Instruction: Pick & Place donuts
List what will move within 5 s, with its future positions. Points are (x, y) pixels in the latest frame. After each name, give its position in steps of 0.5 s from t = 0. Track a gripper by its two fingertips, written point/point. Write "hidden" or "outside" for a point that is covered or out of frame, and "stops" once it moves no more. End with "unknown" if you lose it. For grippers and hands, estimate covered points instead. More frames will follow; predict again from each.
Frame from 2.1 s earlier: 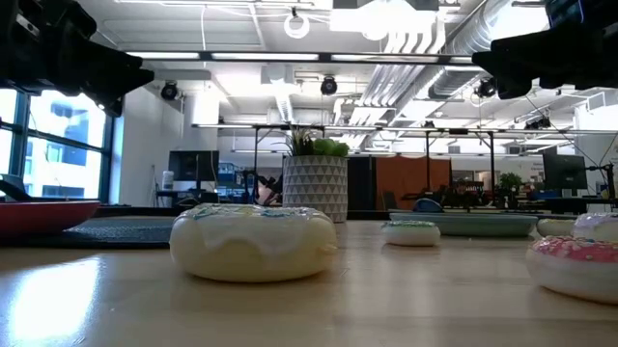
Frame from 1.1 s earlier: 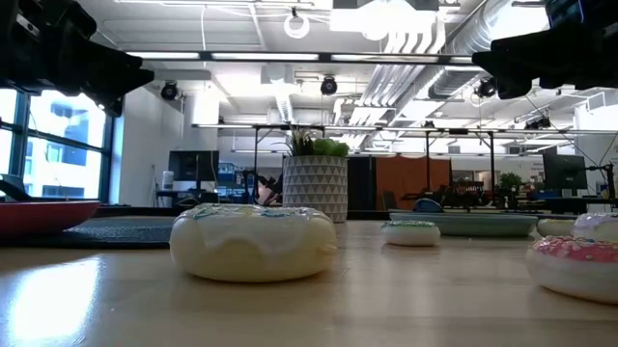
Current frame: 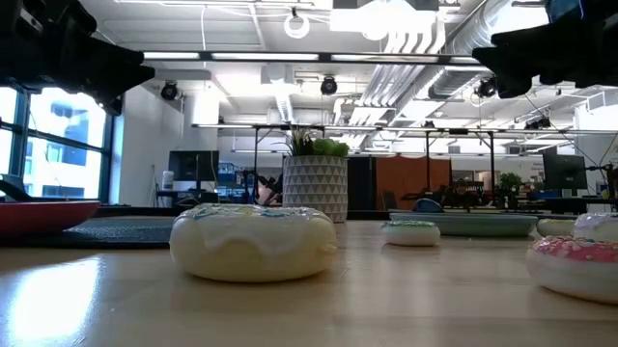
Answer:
large pale glazed donut: (228, 219) (228, 219) (228, 219) (228, 219) (229, 219) (200, 211) (127, 192) (53, 173) (26, 196) (24, 206) (27, 206)
robot's left gripper: (153, 71)/(143, 60) (171, 61)/(163, 48) (217, 133)/(212, 128) (237, 195)/(233, 193) (227, 216)/(221, 216) (221, 218)/(220, 218) (158, 117)/(158, 117) (50, 149)/(49, 148) (6, 203)/(3, 203) (17, 203)/outside (100, 128)/(78, 114)
robot's right gripper: (491, 39)/(475, 51) (493, 9)/(477, 27) (477, 31)/(468, 46) (477, 31)/(468, 46) (478, 29)/(469, 44) (478, 29)/(469, 44) (478, 31)/(468, 46) (476, 40)/(466, 55) (476, 41)/(466, 56) (476, 40)/(466, 56) (480, 17)/(465, 35)

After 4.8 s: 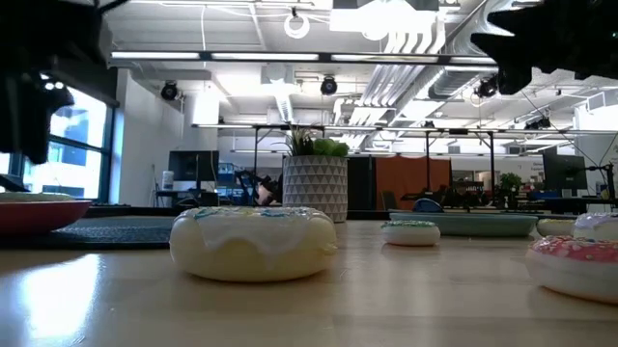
large white-iced donut with blue sprinkles: (253, 244) (253, 244) (253, 244) (253, 244) (246, 231) (167, 107) (75, 147) (15, 162) (0, 166) (0, 175) (0, 183)
robot's left gripper: (42, 160)/(13, 149) (164, 120)/(157, 97) (227, 182)/(221, 153) (262, 232)/(254, 216) (253, 225)/(250, 218) (181, 118)/(180, 115) (87, 138)/(87, 137) outside outside outside (88, 93)/(82, 85)
robot's right gripper: (487, 19)/(473, 36) (451, 28)/(437, 46) (414, 44)/(402, 58) (413, 46)/(401, 60) (413, 47)/(401, 61) (413, 47)/(402, 61) (413, 47)/(402, 61) (413, 47)/(402, 61) (413, 47)/(402, 61) (412, 44)/(401, 58) (420, 38)/(406, 54)

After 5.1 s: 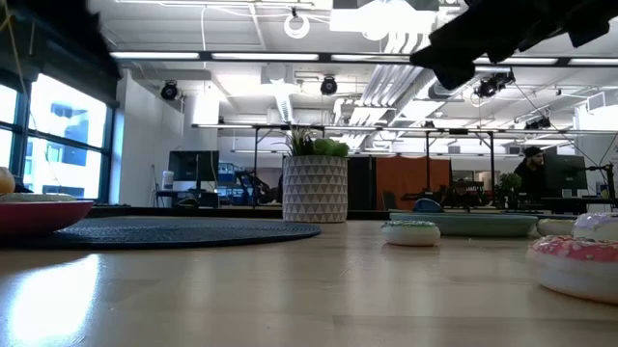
large donut with chocolate drizzle: (616, 232) (616, 231) (616, 231) (590, 212) (398, 106) (184, 29) (28, 98) (1, 175) (5, 176) (13, 174) (17, 173)
robot's left gripper: (122, 75)/(117, 66) (157, 44)/(156, 33) (159, 43)/(158, 32) (159, 43)/(158, 32) (164, 30)/(165, 20) (168, 11)/(173, 2) (169, 6)/outside (169, 8)/(174, 1) (169, 8)/(174, 1) (169, 10)/(173, 1) (88, 62)/(79, 40)
robot's right gripper: (430, 41)/(414, 59) (595, 143)/(559, 161) outside/(609, 215) outside/(612, 241) (389, 107)/(389, 108) (195, 53)/(197, 54) (29, 112)/(33, 113) (3, 157)/(19, 159) (1, 125)/(38, 132) (25, 145)/(59, 148) (32, 146)/(65, 148)

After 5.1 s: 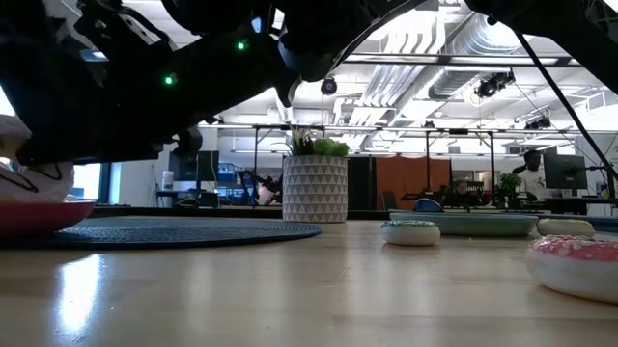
small donut with green sprinkled icing: (410, 233) (410, 233) (410, 233) (410, 233) (409, 233) (407, 233) (414, 219) (433, 185) (458, 197) (459, 201) (453, 200)
robot's left gripper: (64, 77)/(54, 58) (12, 148)/outside outside outside (63, 76)/(43, 58) (124, 97)/(105, 87) (151, 125)/(140, 119) (158, 125)/(147, 120) (162, 122)/(151, 116) (169, 118)/(159, 111) (163, 118)/(149, 109)
robot's right gripper: (30, 146)/(63, 148) (30, 147)/(63, 149) (17, 108)/(50, 115) (212, 61)/(216, 61) (400, 74)/(388, 82) (431, 219)/(414, 219) (425, 241)/(411, 239) (421, 200)/(420, 200) (458, 198)/(458, 197) (463, 213)/(464, 210) (459, 205)/(461, 201)

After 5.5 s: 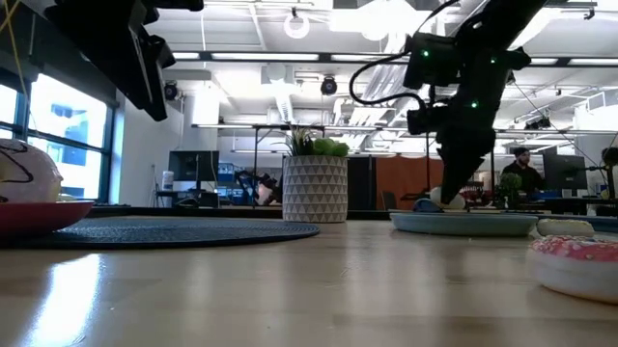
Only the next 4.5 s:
small donut with green sprinkled icing: (447, 199) (443, 199) (440, 198) (432, 195) (446, 199) (450, 199) hidden hidden hidden hidden
robot's left gripper: (161, 118)/(147, 109) (244, 83)/(248, 80) (363, 154)/(377, 149) (423, 175)/(441, 168) (406, 200)/(424, 196) (406, 192)/(424, 190) (399, 199)/(416, 199) (389, 175)/(405, 176) (306, 119)/(309, 118) (209, 31)/(209, 31)
robot's right gripper: (446, 203)/(447, 202) (449, 202)/(441, 201) (452, 202)/(443, 200) (441, 198)/(433, 197) (441, 199)/(433, 196) (460, 205)/(453, 202) (441, 199)/(435, 197) (437, 195)/(431, 191) (539, 173)/(527, 172) (600, 224)/(585, 218)

